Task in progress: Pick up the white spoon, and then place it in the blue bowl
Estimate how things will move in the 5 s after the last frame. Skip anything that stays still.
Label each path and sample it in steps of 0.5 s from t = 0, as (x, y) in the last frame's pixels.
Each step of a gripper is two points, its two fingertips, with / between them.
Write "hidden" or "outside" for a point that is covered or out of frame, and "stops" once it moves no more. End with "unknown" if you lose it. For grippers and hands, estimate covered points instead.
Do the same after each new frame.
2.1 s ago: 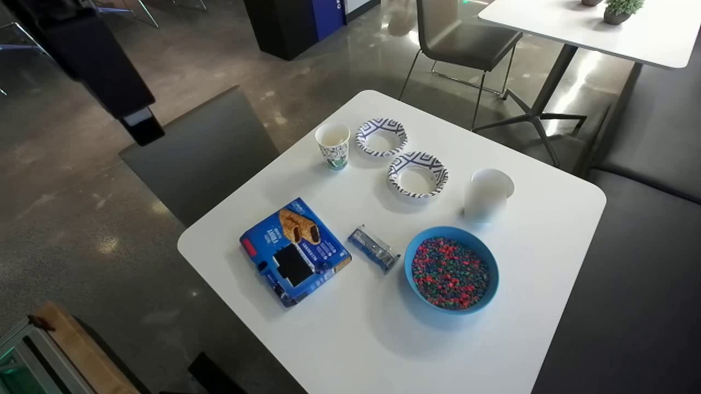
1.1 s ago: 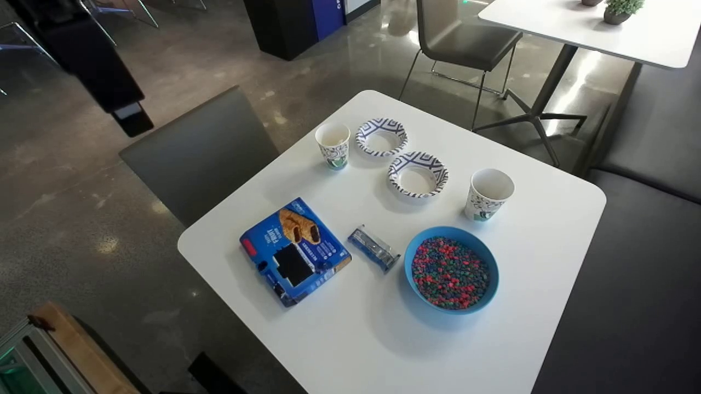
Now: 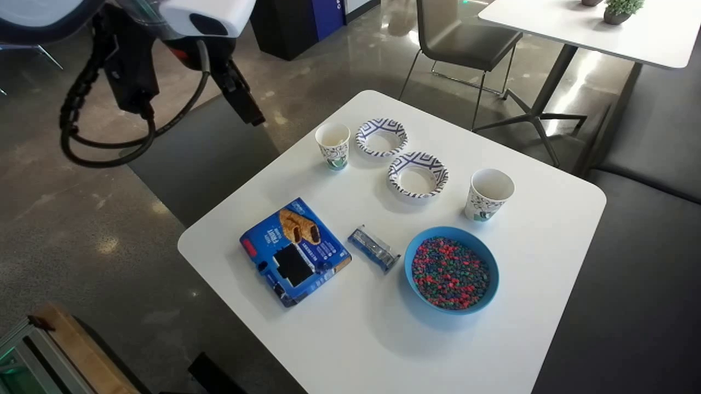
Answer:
gripper: (260, 121)/(239, 85) (261, 120)/(239, 84) (288, 135)/(257, 106) (311, 139)/(280, 114) (320, 147)/(293, 122) (322, 147)/(295, 122) (324, 149)/(298, 124) (332, 151)/(308, 128) (333, 151)/(318, 137) (337, 150)/(324, 134) (341, 148)/(330, 134)

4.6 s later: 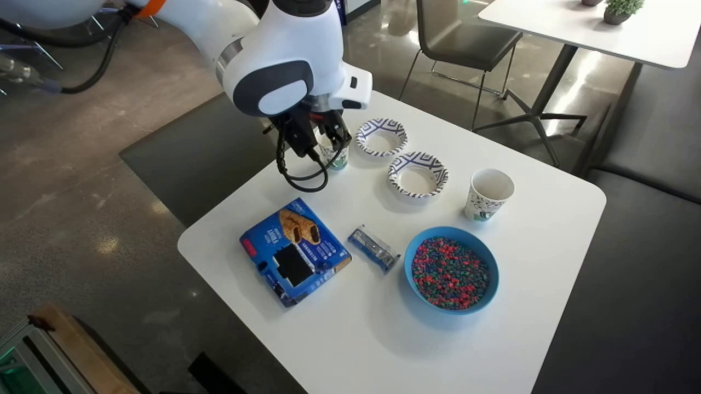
white plastic spoon: (337, 144) (337, 144) (338, 144) (338, 143) (338, 142) (334, 128) (327, 110) hidden hidden hidden hidden
gripper: (338, 149)/(325, 134) (342, 148)/(331, 134) (341, 145)/(335, 135) (341, 140)/(338, 136) (339, 137)/(338, 136) (339, 125)/(338, 124) (329, 102)/(329, 100) (340, 105)/(340, 103) (364, 189)/(364, 187) (388, 198)/(388, 195) (453, 265)/(454, 262)

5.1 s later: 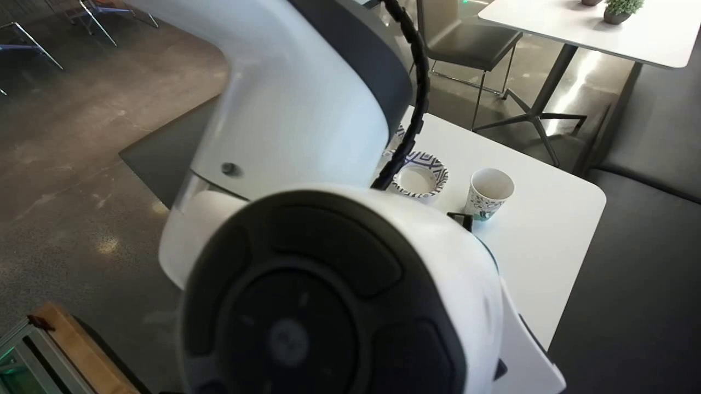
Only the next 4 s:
white plastic spoon: hidden hidden hidden hidden (459, 263) (456, 283) (456, 294) stops
gripper: (460, 273)/(460, 270) (462, 288)/(463, 285) (458, 277)/(458, 274) (458, 283)/(459, 281) (456, 296)/(456, 294) (451, 313)/(452, 310) (449, 343)/(456, 319) (431, 352)/(431, 290) (393, 322)/(373, 263)

